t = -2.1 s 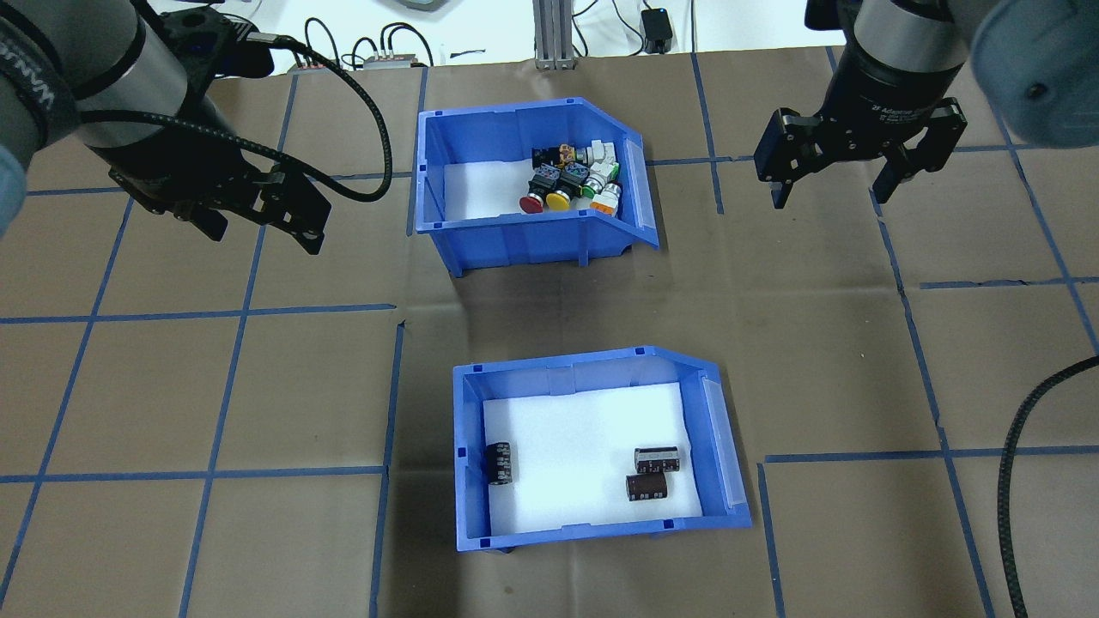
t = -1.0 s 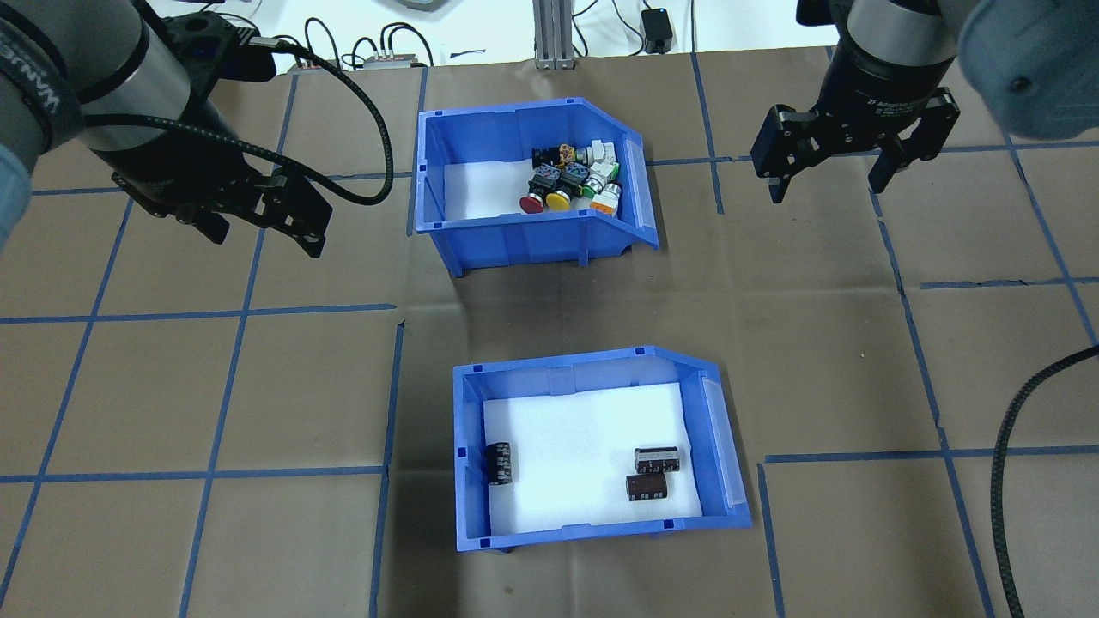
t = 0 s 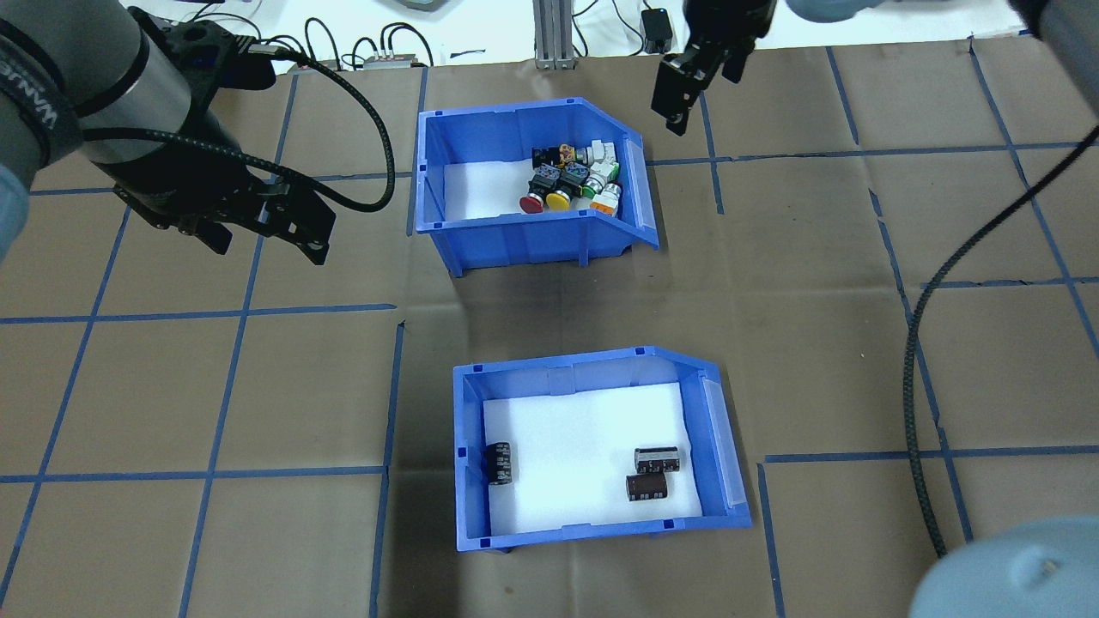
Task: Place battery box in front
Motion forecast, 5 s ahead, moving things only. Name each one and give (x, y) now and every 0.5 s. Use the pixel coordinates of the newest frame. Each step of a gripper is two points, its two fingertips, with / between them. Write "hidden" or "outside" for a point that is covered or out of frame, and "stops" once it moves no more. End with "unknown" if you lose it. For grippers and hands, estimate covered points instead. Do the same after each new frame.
blue bin with push buttons: (534, 184) (534, 184) (534, 184) (534, 184) (534, 184) (533, 182) (532, 180) (545, 157) (619, 96) (769, 52) (874, 86)
blue bin with black batteries: (596, 450) (596, 450) (596, 450) (596, 450) (596, 450) (596, 447) (596, 443) (598, 439) (598, 438) (599, 425) (582, 401)
robot's left gripper: (229, 245)/(319, 255) (258, 330)/(350, 315) (326, 477)/(402, 414) (425, 552)/(461, 461) (505, 579)/(511, 486) (546, 550)/(540, 464) (551, 537)/(545, 452) (557, 532)/(550, 448) (568, 537)/(563, 473) (587, 497)/(587, 497) (586, 486)/(586, 486)
robot's right gripper: (674, 129)/(726, 81) (558, 137)/(585, 80) (506, 195)/(516, 139) (483, 237)/(491, 183) (487, 257)/(494, 205) (494, 254)/(497, 232) (508, 227)/(508, 227) (513, 205)/(513, 205) (595, 136)/(595, 136) (747, 85)/(747, 85) (878, 116)/(878, 116)

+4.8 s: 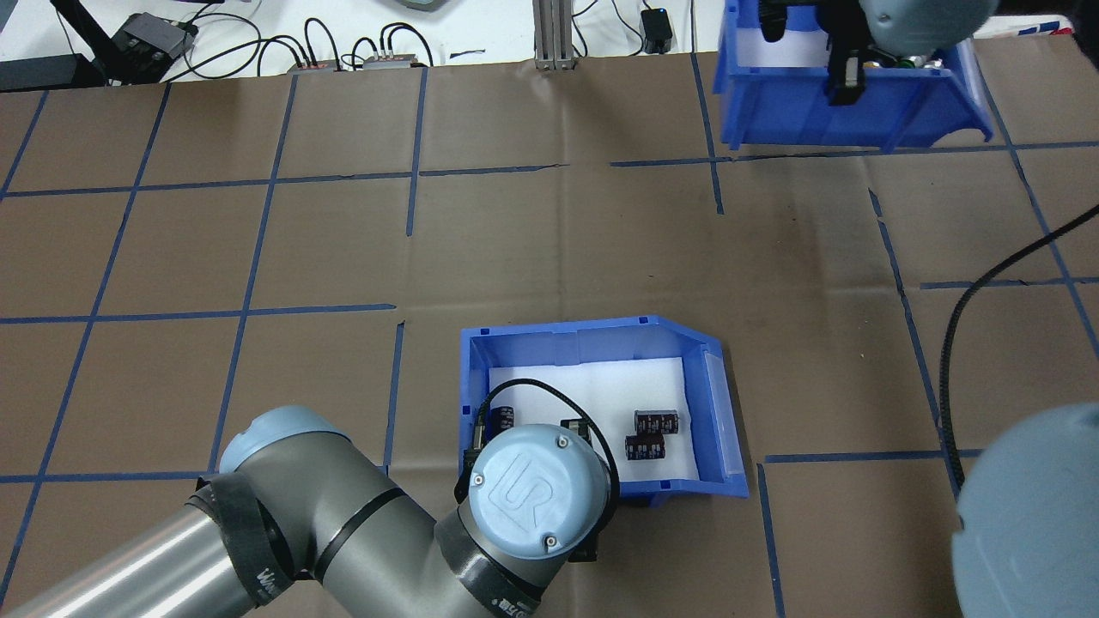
blue bin with push buttons: (848, 58) (915, 131) (915, 217) (912, 229) (912, 231) (910, 241) (900, 273) (868, 313) (819, 333) (761, 347) (680, 353)
blue bin with black batteries: (599, 414) (552, 380) (459, 295) (460, 204) (514, 167) (556, 152) (571, 159) (565, 174) stops
robot's left gripper: (590, 490)/(590, 490) (547, 454)/(547, 454) (444, 353)/(444, 353) (431, 238)/(431, 238) (504, 198)/(504, 198) (538, 173)/(538, 172) (554, 190)/(553, 181) (555, 228)/(552, 166) (541, 222)/(537, 159) (433, 219)/(452, 147) (322, 227)/(386, 167)
robot's right gripper: (834, 95)/(834, 95) (924, 179)/(924, 179) (933, 278)/(933, 278) (935, 294)/(935, 294) (934, 296)/(934, 296) (933, 298)/(933, 298) (925, 338)/(925, 338) (887, 387)/(887, 387) (825, 406)/(825, 406) (755, 424)/(755, 424) (669, 427)/(669, 427)

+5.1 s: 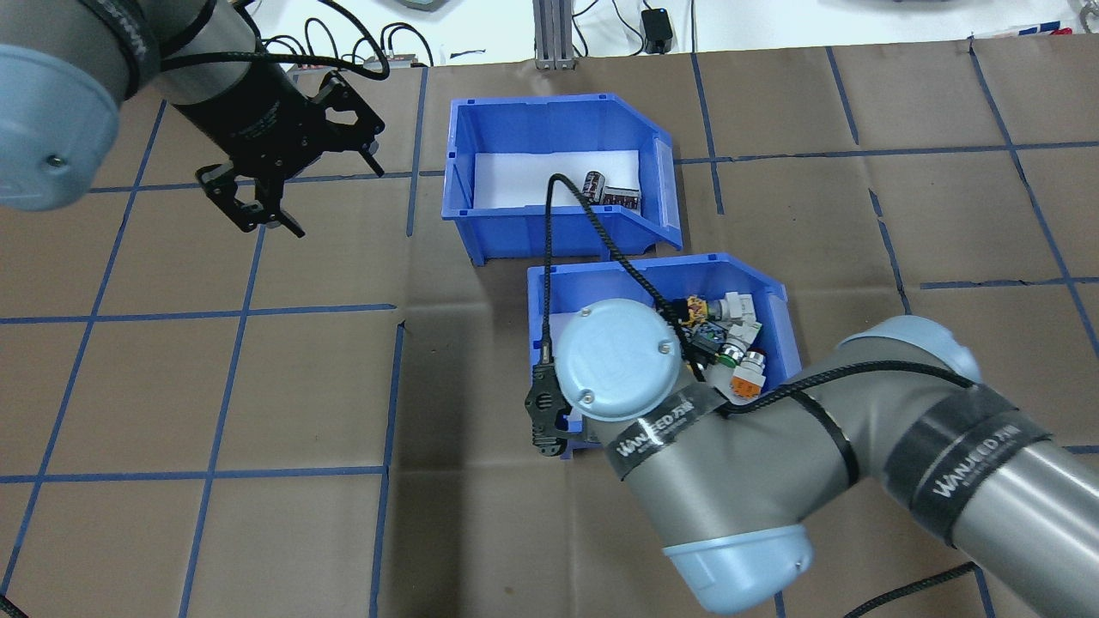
blue bin with push buttons: (663, 354) (613, 355) (614, 359) stops
robot's left gripper: (301, 227)/(373, 173) (233, 221)/(326, 211) (252, 234)/(338, 237) (217, 233)/(303, 249) stops
robot's right gripper: (650, 427)/(650, 427) (593, 426)/(593, 426) (599, 440)/(598, 429) (604, 470)/(601, 393) (619, 433)/(622, 354) (678, 360)/(710, 287) (742, 251)/(807, 193) (786, 193)/(876, 171) (782, 172)/(875, 169) (767, 179)/(859, 181) (767, 179)/(858, 179)

